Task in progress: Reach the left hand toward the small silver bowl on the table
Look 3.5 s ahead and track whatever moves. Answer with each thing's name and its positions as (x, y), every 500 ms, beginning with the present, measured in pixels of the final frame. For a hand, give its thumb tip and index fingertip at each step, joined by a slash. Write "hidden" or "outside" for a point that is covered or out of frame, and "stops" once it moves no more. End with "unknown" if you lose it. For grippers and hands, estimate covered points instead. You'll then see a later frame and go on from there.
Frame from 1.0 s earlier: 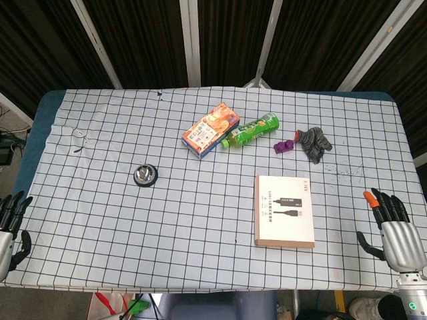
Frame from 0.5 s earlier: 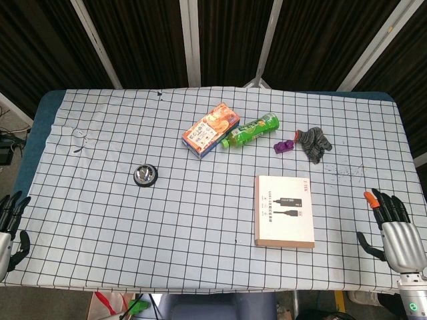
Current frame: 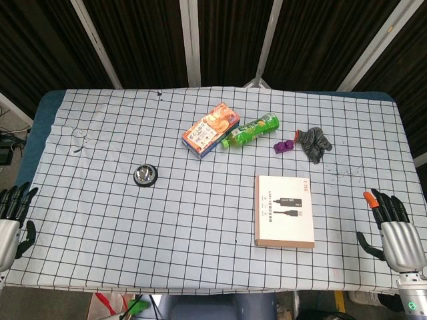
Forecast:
left hand: (30, 222)/(37, 189) (79, 184)/(89, 155) (113, 174)/(123, 149) (135, 177)/(145, 154) (148, 182)/(158, 162) (136, 187)/(147, 165) (78, 210)/(90, 180) (33, 230)/(41, 196)

